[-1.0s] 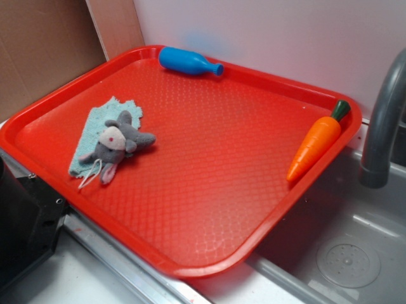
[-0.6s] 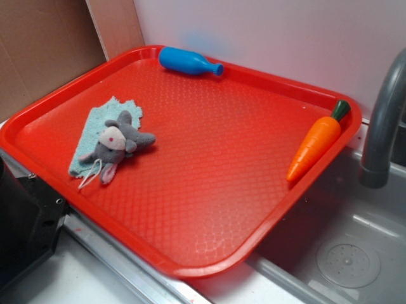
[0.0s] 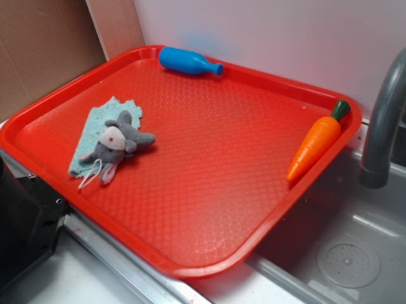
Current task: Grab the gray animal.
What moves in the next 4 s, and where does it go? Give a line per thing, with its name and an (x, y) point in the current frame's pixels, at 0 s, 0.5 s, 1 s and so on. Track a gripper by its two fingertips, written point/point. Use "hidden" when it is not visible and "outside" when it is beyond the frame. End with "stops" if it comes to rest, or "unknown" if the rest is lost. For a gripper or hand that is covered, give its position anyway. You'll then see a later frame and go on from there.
gray plush bunny: (117, 144) (117, 144) (117, 144) (117, 144) (117, 144) (113, 128) (105, 101) (98, 74) (93, 58)
robot's right gripper: outside outside/(12, 16) outside/(34, 55) (59, 85)/(97, 94) (103, 132)/(139, 146) (104, 149)/(132, 160) (105, 147)/(129, 156) (93, 98)/(119, 104) (74, 50)/(100, 51)

